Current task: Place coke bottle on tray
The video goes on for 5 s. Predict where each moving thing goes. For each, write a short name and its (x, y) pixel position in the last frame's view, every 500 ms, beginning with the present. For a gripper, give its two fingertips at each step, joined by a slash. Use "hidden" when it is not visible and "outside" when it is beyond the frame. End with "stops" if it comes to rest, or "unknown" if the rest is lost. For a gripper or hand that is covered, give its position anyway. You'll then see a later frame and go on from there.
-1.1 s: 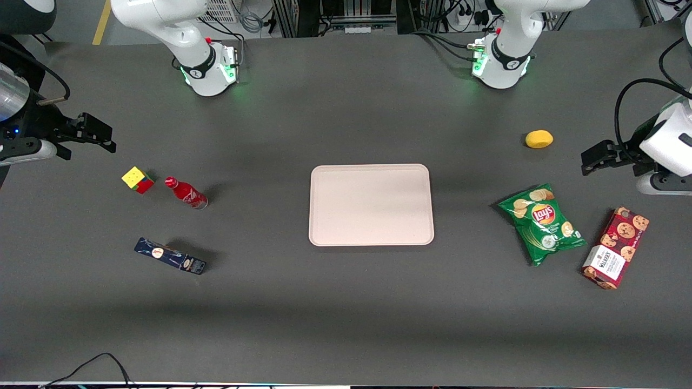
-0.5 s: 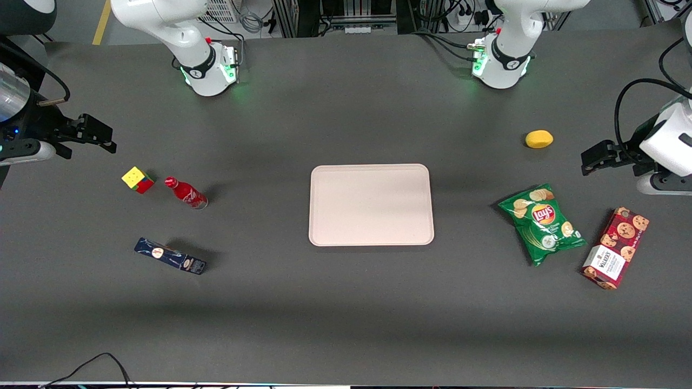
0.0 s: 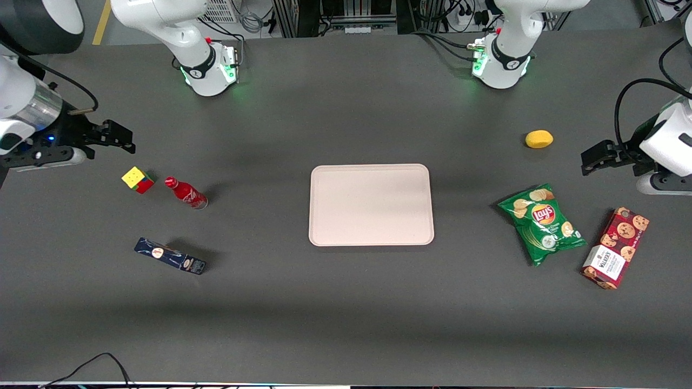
red coke bottle: (187, 193) (187, 193) (187, 193) (187, 193) (187, 193) (184, 193) (180, 193) (197, 186) (218, 177) (252, 182) (290, 191)
gripper: (97, 156)/(134, 151) (122, 169)/(156, 164) (144, 185)/(176, 180) (153, 186)/(184, 182) (159, 185)/(183, 182) (168, 186)/(178, 184) (164, 184)/(174, 183) (150, 173)/(162, 171) (186, 158)/(199, 156) (260, 159)/(273, 158) (323, 171)/(335, 171)

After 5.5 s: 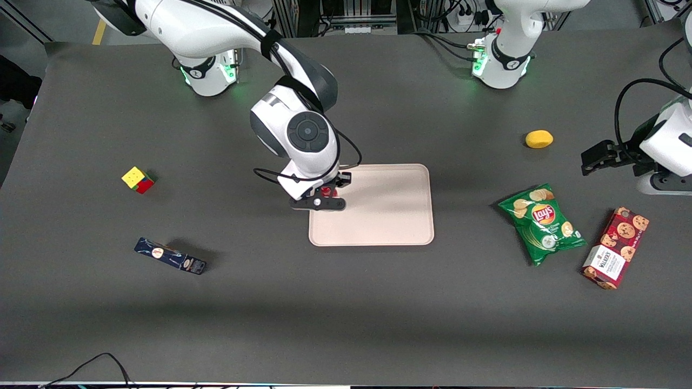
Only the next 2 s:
gripper: (322, 186)/(334, 187) (322, 192)/(333, 193) (314, 193)/(339, 194) (264, 204)/(299, 206) (168, 189)/(203, 190)

